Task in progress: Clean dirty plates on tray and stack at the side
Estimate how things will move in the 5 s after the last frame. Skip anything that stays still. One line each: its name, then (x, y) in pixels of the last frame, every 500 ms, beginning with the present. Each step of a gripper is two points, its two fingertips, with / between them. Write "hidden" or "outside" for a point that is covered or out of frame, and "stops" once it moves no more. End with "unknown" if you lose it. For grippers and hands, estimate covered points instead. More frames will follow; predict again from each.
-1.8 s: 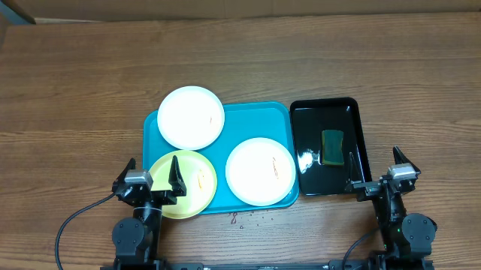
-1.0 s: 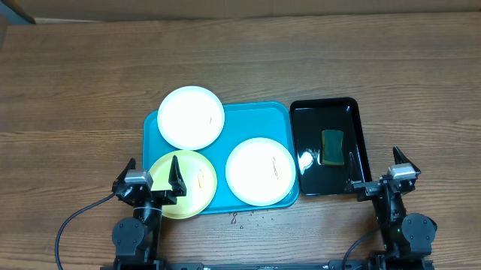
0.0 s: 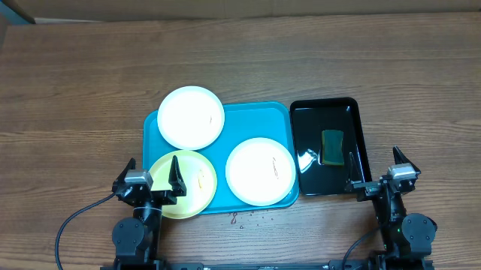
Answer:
robot's left gripper: (135, 160)/(173, 157) (135, 160)/(173, 157) (134, 159)/(173, 156) (149, 156)/(187, 161) (142, 132)/(187, 143) (186, 132)/(205, 129) (217, 151)/(241, 149) (216, 149)/(244, 146) (219, 149)/(235, 146) (222, 159)/(234, 157) (226, 168)/(235, 166)
robot's right gripper: (352, 154)/(393, 148) (352, 154)/(393, 148) (352, 154)/(393, 148) (344, 159)/(381, 153) (357, 152)/(396, 152) (347, 149)/(383, 159) (350, 148)/(386, 157) (344, 152)/(380, 162) (343, 146)/(377, 155) (334, 147)/(366, 155) (326, 147)/(360, 153)

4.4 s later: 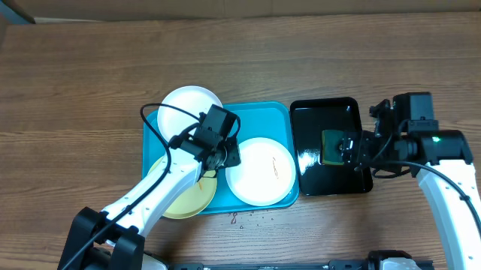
white plate: (260, 172) (261, 171) (261, 170) (262, 167) (262, 161) stops
green and yellow sponge: (332, 147) (332, 148) (332, 148) (331, 149) (326, 150) (325, 151) (325, 150) (325, 150) (326, 154) stops
robot's left gripper: (222, 156)/(234, 153) (224, 166)/(236, 164) (230, 167)/(231, 166) (228, 167)/(234, 165) (224, 163)/(234, 161) (220, 163)/(238, 160) (228, 158)/(232, 158) (224, 155)/(236, 154) (227, 156)/(231, 156) stops
robot's right gripper: (337, 148)/(369, 156) (326, 148)/(361, 154) (324, 154)/(353, 160) (330, 162)/(340, 165) (319, 163)/(339, 165) (313, 141)/(342, 143) (317, 145)/(336, 146) (323, 148)/(331, 148) (319, 156)/(341, 157) (319, 157)/(334, 158) (326, 159)/(327, 159)

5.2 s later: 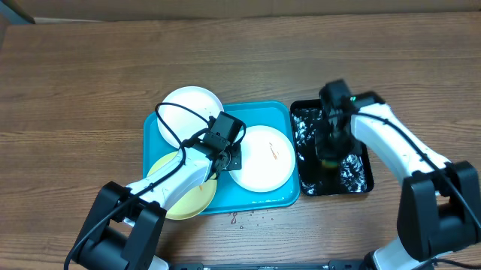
white plate: (262, 158) (262, 158) (261, 158) (261, 158) (258, 157) (255, 156) (252, 155) (252, 155) (252, 155) (251, 154) (247, 151)
green and yellow sponge: (329, 152) (331, 145) (302, 141) (282, 153) (278, 153) (274, 152) (271, 151) (271, 151) (270, 151) (268, 150) (260, 146)
robot's left gripper: (228, 158)/(228, 158) (228, 158)/(228, 158) (228, 158)/(228, 158) (227, 158)/(227, 158) (227, 159)/(227, 159) (219, 158)/(219, 158) (218, 158)/(218, 158) stops
robot's right gripper: (330, 155)/(331, 155) (331, 147)/(332, 147) (301, 146)/(301, 146) (275, 157)/(289, 154) (275, 155)/(291, 151) (274, 156)/(286, 153) (273, 154)/(283, 152) (270, 151)/(285, 148) (270, 153)/(276, 152) (272, 150)/(272, 150) (263, 146)/(263, 146)

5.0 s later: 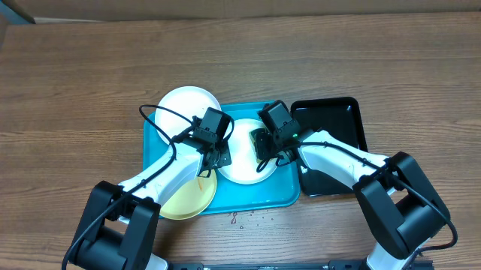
green and yellow sponge: (260, 146) (256, 148) (258, 143) (261, 139) (263, 136) (260, 142) (260, 143) (268, 130) (324, 127) (319, 146) (319, 147)
robot's right gripper: (263, 146)/(263, 146) (255, 151)/(255, 151) (266, 136)/(266, 136) (267, 139)/(267, 139) (267, 137)/(267, 137) (263, 142)/(263, 142) (258, 152)/(258, 152) (269, 132)/(269, 132) (324, 128)/(324, 128) (319, 146)/(322, 147) (314, 147)/(330, 151)

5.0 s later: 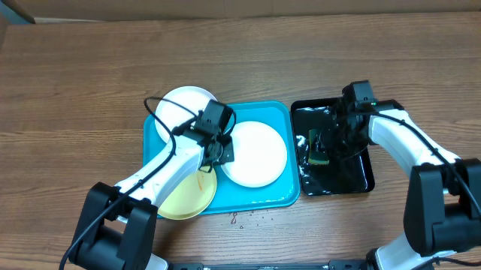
white plate: (253, 154) (245, 140) (247, 132) (254, 129) (252, 126) (250, 124) (213, 107) (135, 102) (96, 110) (98, 121) (99, 121)
robot's left gripper: (220, 153)/(220, 153) (209, 133)/(209, 133) (214, 131)/(214, 131) (235, 136)/(235, 136) (241, 132)/(241, 132) (238, 133)/(238, 133) (201, 112)/(201, 112) (86, 118)/(86, 118) (62, 131)/(62, 131) (62, 144)/(78, 126) (82, 100)/(97, 85)
robot's right gripper: (314, 147)/(330, 151) (319, 144)/(343, 149) (320, 141)/(354, 147) stops

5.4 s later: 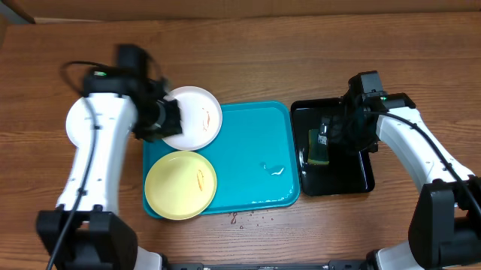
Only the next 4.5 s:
yellow plate: (181, 185) (181, 185) (181, 185) (181, 185) (185, 185) (199, 183) (216, 177) (219, 175) (223, 175) (236, 171)
robot's left gripper: (178, 135)/(183, 133) (217, 175)/(229, 176) (216, 181)/(218, 181) (216, 180)/(220, 180) (216, 182)/(218, 182) (237, 176)/(241, 175) (265, 165)/(266, 165) (192, 160)/(204, 157) (182, 185)/(195, 182) (204, 181)/(213, 180)

